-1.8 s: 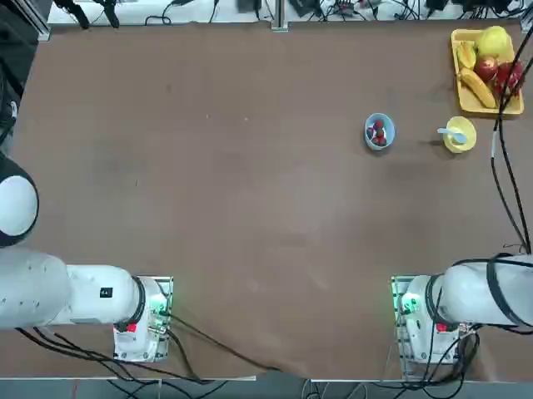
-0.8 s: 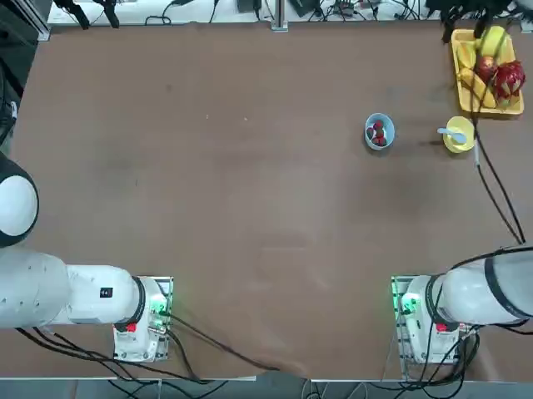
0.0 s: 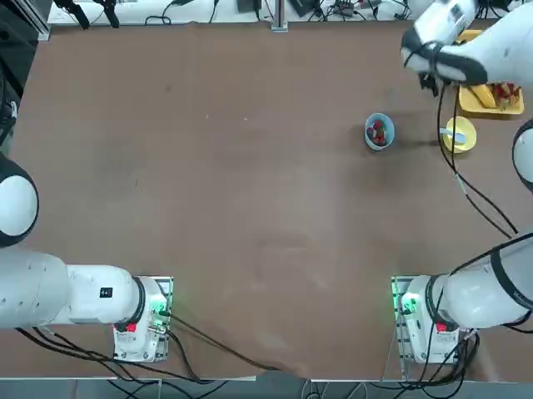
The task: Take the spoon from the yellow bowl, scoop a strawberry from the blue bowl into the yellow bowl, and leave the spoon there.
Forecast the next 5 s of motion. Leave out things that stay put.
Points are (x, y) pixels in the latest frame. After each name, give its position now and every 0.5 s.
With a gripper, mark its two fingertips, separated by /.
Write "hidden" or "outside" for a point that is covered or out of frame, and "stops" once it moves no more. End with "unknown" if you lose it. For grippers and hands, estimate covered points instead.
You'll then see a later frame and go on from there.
right gripper: (435, 96)/(458, 85) (436, 113)/(453, 100) (436, 125)/(446, 110) (436, 133)/(441, 117) (437, 138)/(441, 122) stops

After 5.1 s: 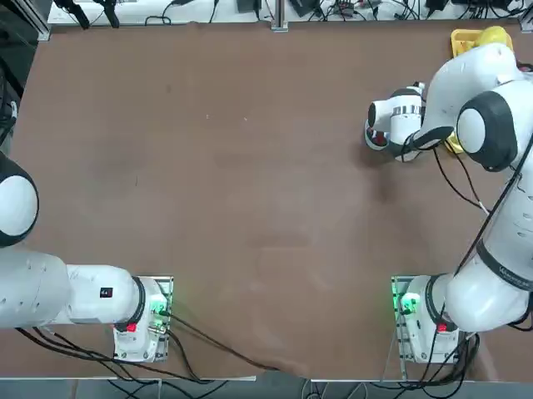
light blue spoon: hidden hidden hidden hidden hidden hidden hidden (396, 100) (378, 93) (379, 94) (381, 102)
right gripper: (440, 136)/(442, 126) (441, 132)/(441, 129) (441, 132)/(441, 129) (441, 132)/(441, 129) (440, 129)/(441, 126) (431, 112)/(434, 110) (417, 95)/(420, 94) (398, 83)/(402, 82) (384, 77)/(389, 77) (388, 80)/(393, 82) (391, 91)/(396, 94)

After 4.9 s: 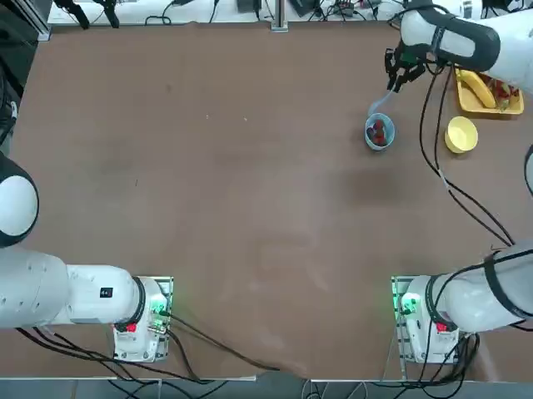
light blue spoon: (381, 101) (383, 106) (381, 113) (381, 116) (380, 118) (379, 121) (378, 121) (379, 119) (379, 117) (380, 118) (379, 122)
right gripper: (391, 90)/(396, 91) (394, 96)/(398, 100) (392, 103)/(396, 106) (391, 106)/(396, 109) (391, 107)/(395, 111) (390, 110)/(394, 113) (390, 111)/(394, 114) (390, 109)/(395, 112) (391, 107)/(395, 110) (391, 108)/(395, 111) (390, 112)/(394, 116)

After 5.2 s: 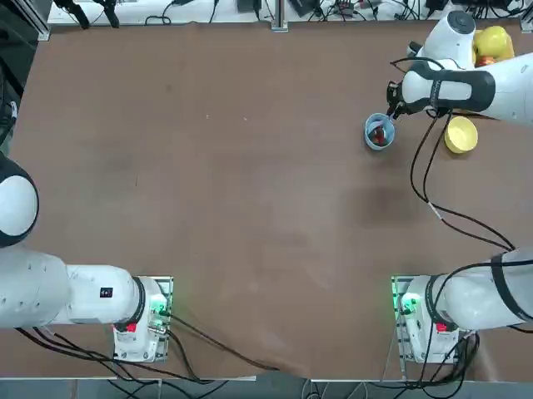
right gripper: (389, 115)/(393, 118) (388, 116)/(392, 119) (390, 115)/(394, 118) (388, 114)/(392, 117) (386, 114)/(391, 115) (384, 113)/(389, 114) (379, 112)/(384, 113) (375, 112)/(380, 112) (372, 113)/(377, 113) (370, 115)/(375, 114) (368, 117)/(372, 115)

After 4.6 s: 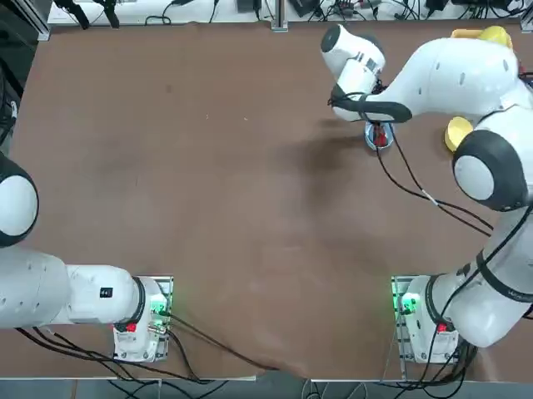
right gripper: (370, 116)/(374, 115) (368, 117)/(372, 116) (366, 119)/(370, 117) (365, 120)/(368, 118) (365, 122)/(368, 119) (364, 123)/(367, 119) (364, 122)/(367, 119) (365, 122)/(367, 118) (372, 115)/(374, 112) (385, 105)/(388, 102) (410, 90)/(412, 86)

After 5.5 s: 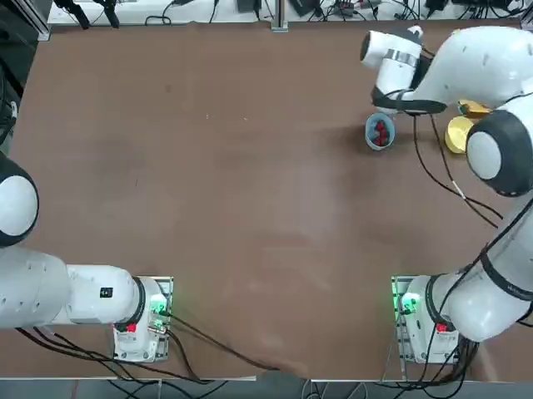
light blue spoon: (454, 101) (465, 109) (461, 109) (457, 109) (455, 105) (453, 101) (453, 98) (451, 101) hidden hidden hidden
right gripper: (441, 91)/(444, 87) (454, 94)/(456, 91) (452, 95)/(454, 93) (449, 96)/(452, 93) (446, 94)/(448, 91) (443, 90)/(445, 88) (442, 86)/(445, 83) (438, 95)/(441, 92) (436, 103)/(439, 99) (435, 108)/(437, 105) (433, 114)/(435, 111)

